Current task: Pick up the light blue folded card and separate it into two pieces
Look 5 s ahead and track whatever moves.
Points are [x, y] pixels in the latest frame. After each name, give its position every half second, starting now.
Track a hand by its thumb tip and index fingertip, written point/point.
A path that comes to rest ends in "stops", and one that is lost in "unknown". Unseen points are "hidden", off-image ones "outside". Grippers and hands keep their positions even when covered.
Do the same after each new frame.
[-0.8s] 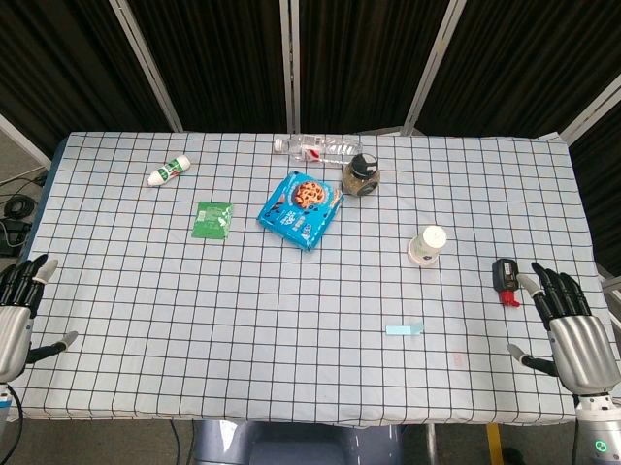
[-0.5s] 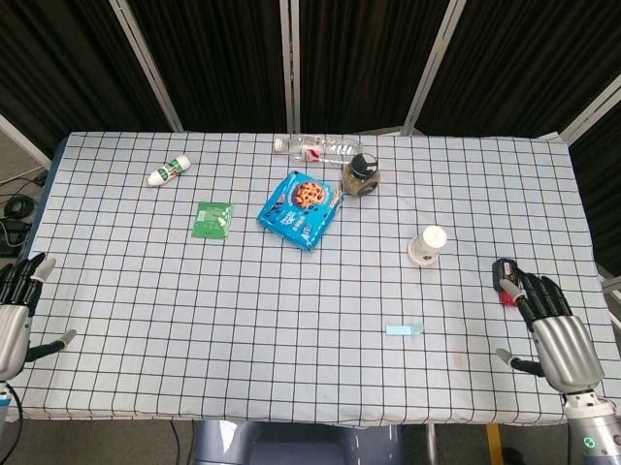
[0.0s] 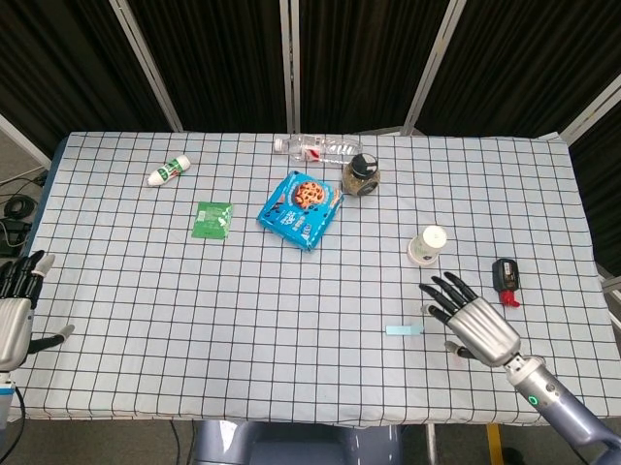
light blue paper strip: [403, 330] [403, 330] [403, 330] [403, 330] [403, 330] [403, 330] [403, 330] [398, 326] [371, 304] [338, 266] [317, 255]
light blue paper strip: [406, 329] [406, 329] [406, 329] [406, 329] [406, 329] [406, 329] [406, 329] [400, 325] [373, 303] [340, 265] [320, 254]
left robot hand: [72, 327]/[52, 256] [74, 327]/[56, 256] [76, 326]/[58, 256] [77, 327]/[61, 257] [79, 327]/[63, 257] [79, 327]/[64, 257] [79, 328]/[64, 257] [80, 328]/[65, 258] [88, 322]/[72, 252] [141, 296]/[134, 226] [209, 281]/[212, 225]
right robot hand: [446, 344]/[423, 309] [424, 341]/[405, 324] [423, 338]/[407, 326] [426, 334]/[412, 324] [430, 329]/[418, 321] [426, 331]/[416, 324] [423, 332]/[415, 326] [414, 327]/[408, 323] [386, 303]/[380, 298] [352, 266]/[347, 259] [332, 255]/[326, 247]

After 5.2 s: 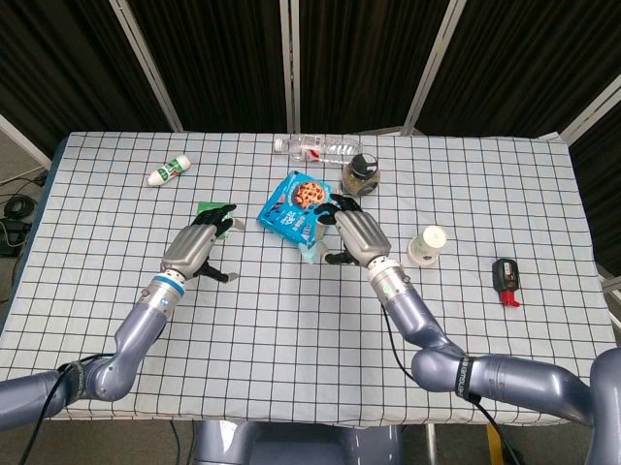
light blue paper strip: [310, 253] [291, 260] [292, 264] [286, 265] [283, 268] [282, 271] [280, 272] [265, 270] [240, 271] [264, 297] [264, 297]
light blue paper strip: [312, 252] [294, 259] [295, 262] [289, 264] [287, 266] [288, 267] [291, 267] [303, 262] [338, 263] [346, 240] [345, 236]
left robot hand: [237, 276]/[244, 228] [270, 272]/[276, 240] [281, 269]/[281, 251] [279, 271]/[281, 259] [278, 273]/[283, 262] [279, 277]/[285, 263] [277, 275]/[282, 265] [261, 271]/[265, 264] [236, 272]/[240, 265] [214, 282]/[212, 216] [142, 281]/[126, 211]
right robot hand: [324, 253]/[319, 244] [305, 256]/[301, 249] [304, 260]/[300, 252] [299, 263]/[295, 255] [295, 264]/[291, 258] [294, 267]/[290, 260] [298, 267]/[294, 259] [313, 259]/[310, 251] [346, 259]/[342, 251] [386, 276]/[369, 208] [470, 282]/[464, 213]

